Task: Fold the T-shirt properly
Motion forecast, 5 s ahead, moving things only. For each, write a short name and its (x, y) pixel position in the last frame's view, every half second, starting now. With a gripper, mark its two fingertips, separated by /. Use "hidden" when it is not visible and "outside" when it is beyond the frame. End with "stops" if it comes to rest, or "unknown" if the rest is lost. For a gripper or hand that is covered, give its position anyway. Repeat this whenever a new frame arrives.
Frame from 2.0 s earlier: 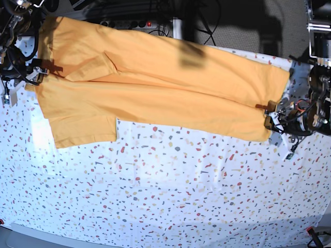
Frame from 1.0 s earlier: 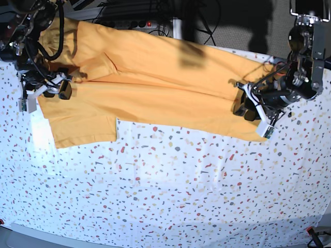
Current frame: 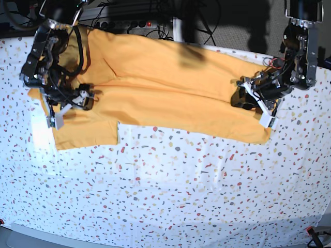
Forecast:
orange T-shirt: (146, 87) (147, 95) (148, 99) (148, 100) (148, 100) (148, 100) (148, 100) (148, 101) (150, 102) (153, 99) (154, 95)
robot's left gripper: (241, 98)/(233, 96) (241, 106)/(232, 103) (243, 114)/(234, 112) (243, 144)/(234, 142) (261, 155)/(251, 151) (263, 160)/(253, 157) (263, 145)/(254, 144) (257, 158)/(257, 157) (256, 164)/(255, 164) (266, 148)/(265, 147) (265, 125)/(265, 125)
robot's right gripper: (97, 108)/(84, 110) (99, 124)/(86, 126) (92, 140)/(79, 141) (72, 171)/(59, 172) (75, 151)/(67, 150) (74, 149)/(73, 149) (74, 149)/(73, 149) (74, 153)/(74, 153) (74, 163)/(74, 163) (61, 136)/(61, 136) (49, 112)/(49, 112)

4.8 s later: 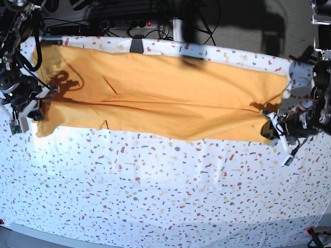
orange T-shirt: (154, 95) (154, 95) (155, 95) (155, 94) (155, 94) (155, 94) (155, 94) (158, 108) (161, 119) stops
robot's left gripper: (263, 131)/(262, 131) (268, 122)/(267, 121) (275, 119)/(274, 118) (269, 99)/(268, 98) (288, 107)/(279, 102) (288, 138)/(278, 134) (254, 118)/(244, 115) (256, 125)/(246, 123) (260, 149)/(250, 147) (289, 159)/(269, 155) (289, 160)/(273, 158)
robot's right gripper: (48, 123)/(47, 123) (57, 97)/(56, 97) (52, 89)/(52, 90) (64, 85)/(61, 86) (48, 80)/(39, 82) (59, 124)/(50, 126) (64, 102)/(55, 103) (73, 115)/(66, 116) (74, 130)/(66, 130) (75, 144)/(57, 145) (95, 140)/(76, 145)

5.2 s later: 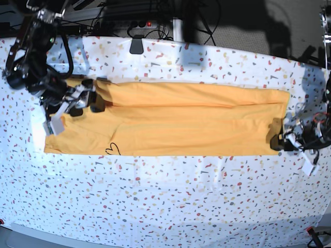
orange T-shirt: (161, 119) (161, 119) (161, 119) (161, 119) (160, 119) (148, 120) (140, 120) (134, 120) (129, 119) stops
robot's left gripper: (287, 145)/(272, 144) (293, 126)/(278, 125) (280, 119)/(267, 120) (269, 118)/(257, 118) (264, 116)/(263, 116) (242, 136)/(241, 135) (188, 134)/(187, 134) (175, 129)/(174, 129) (157, 133)/(152, 131) (164, 131)/(157, 128) (176, 134)/(169, 131)
robot's right gripper: (103, 113)/(84, 121) (120, 55)/(99, 68) (122, 58)/(100, 72) (122, 58)/(100, 73) (122, 58)/(100, 73) (123, 60)/(101, 75) (123, 60)/(101, 75) (123, 60)/(101, 75) (123, 61)/(101, 76) (92, 99)/(68, 110) (41, 126)/(25, 125)

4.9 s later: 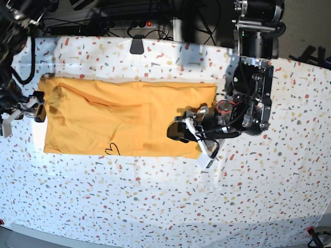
orange T-shirt: (129, 118) (129, 118) (129, 118) (132, 118) (157, 118) (183, 124) (190, 126) (192, 126) (199, 123) stops
robot's left gripper: (176, 134)/(169, 131) (178, 133)/(170, 129) (178, 133)/(170, 129) (183, 123)/(175, 119) (203, 116)/(196, 112) (203, 116)/(195, 112) (208, 122)/(200, 117) (261, 137)/(252, 133) (264, 132)/(255, 128) (265, 130)/(256, 126) (263, 135)/(254, 131)
robot's right gripper: (44, 125)/(25, 127) (45, 123)/(35, 117) (69, 121)/(58, 117) (76, 113)/(74, 112) (107, 128)/(106, 128) (179, 156)/(178, 156) (198, 158)/(197, 159) (203, 161)/(202, 162) (234, 141)/(232, 142) (257, 153)/(250, 157) (210, 182)/(200, 186)

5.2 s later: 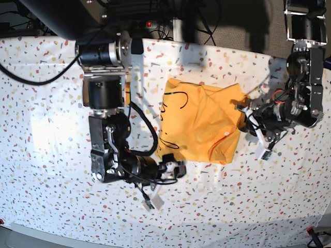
orange T-shirt: (200, 121) (200, 121) (200, 121) (200, 122) (200, 122) (221, 113) (244, 113) (268, 113) (276, 116) stops
robot's left gripper: (249, 129)/(240, 125) (228, 147)/(218, 142) (211, 137)/(202, 129) (205, 126)/(204, 125) (223, 132)/(222, 132) (259, 113)/(258, 113) (304, 129)/(304, 129) (306, 129)/(305, 129) (315, 137)/(315, 137) (315, 136)/(314, 136) (308, 136)/(308, 136)
robot's right gripper: (194, 177)/(184, 181) (139, 163)/(129, 168) (131, 152)/(121, 156) (131, 152)/(122, 156) stops

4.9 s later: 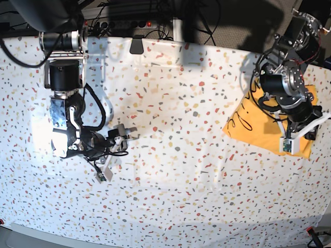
orange T-shirt: (275, 116) (274, 115) (274, 115) (277, 117) (281, 119) (271, 122) (207, 126) (145, 107) (160, 118) (185, 135) (198, 139)
robot's left gripper: (312, 138)/(312, 138) (306, 138)/(305, 137) (312, 138)/(300, 136) (262, 136)/(249, 132) (293, 121)/(283, 119) (256, 131)/(246, 128) (177, 124)/(167, 119) (125, 77)/(120, 67) (153, 95)/(148, 85) (178, 119)/(172, 110) (190, 129)/(183, 120)
robot's right gripper: (133, 151)/(124, 155) (133, 151)/(123, 155) (139, 149)/(130, 153) (198, 155)/(190, 159) (206, 143)/(198, 148) (206, 140)/(197, 146) (168, 190)/(158, 193) (113, 201)/(104, 202) (105, 193)/(96, 194) (106, 185)/(97, 186) (105, 184)/(96, 186)

